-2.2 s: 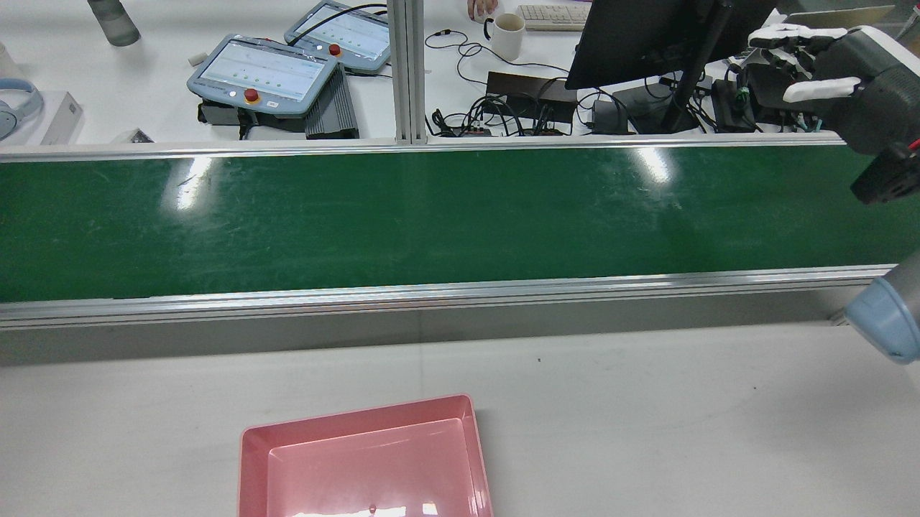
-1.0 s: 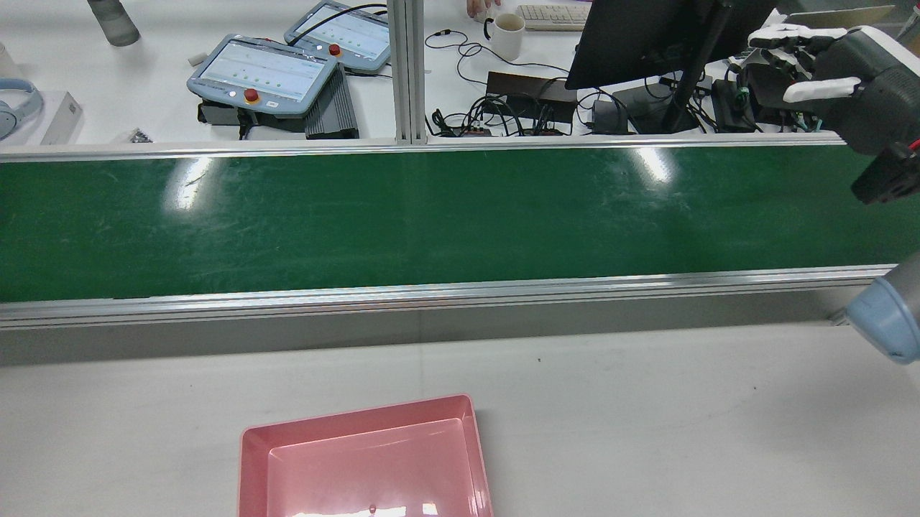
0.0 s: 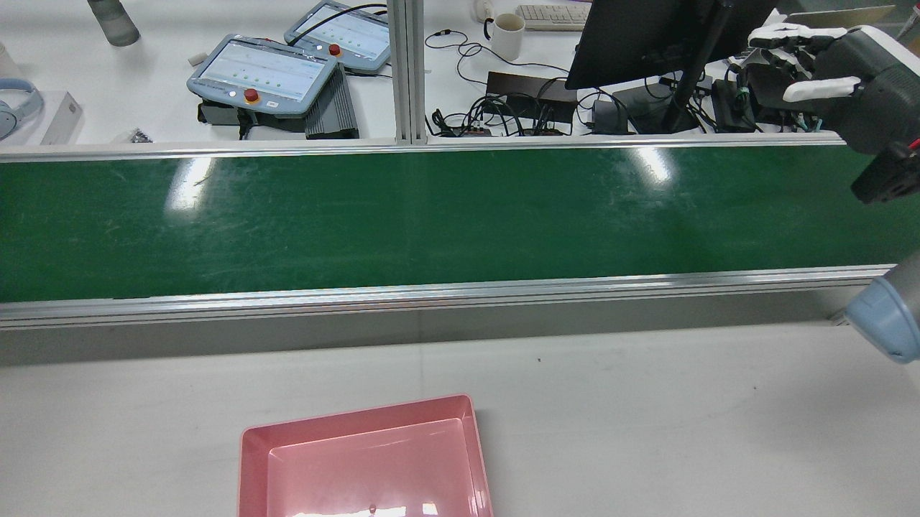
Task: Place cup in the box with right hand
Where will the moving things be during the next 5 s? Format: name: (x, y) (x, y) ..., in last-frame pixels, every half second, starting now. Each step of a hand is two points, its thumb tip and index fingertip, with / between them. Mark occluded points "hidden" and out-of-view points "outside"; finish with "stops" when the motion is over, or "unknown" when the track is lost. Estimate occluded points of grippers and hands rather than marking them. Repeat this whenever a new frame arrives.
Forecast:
human hand on the left: outside outside outside outside outside outside outside (487, 3)/(480, 9) (495, 15)/(490, 27) outside outside

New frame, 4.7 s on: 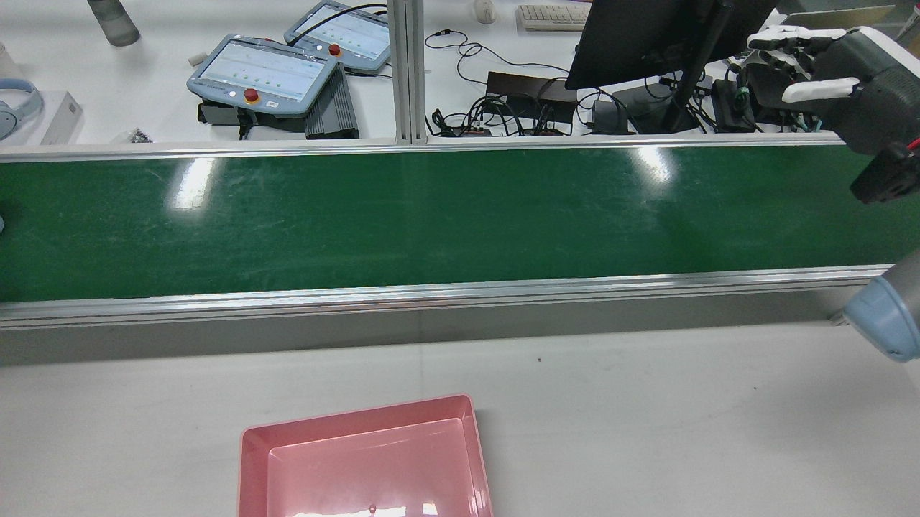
light blue cup: (0, 224) (2, 223) (4, 222) (5, 220) (7, 219) (8, 217) (10, 216) (11, 215) stops

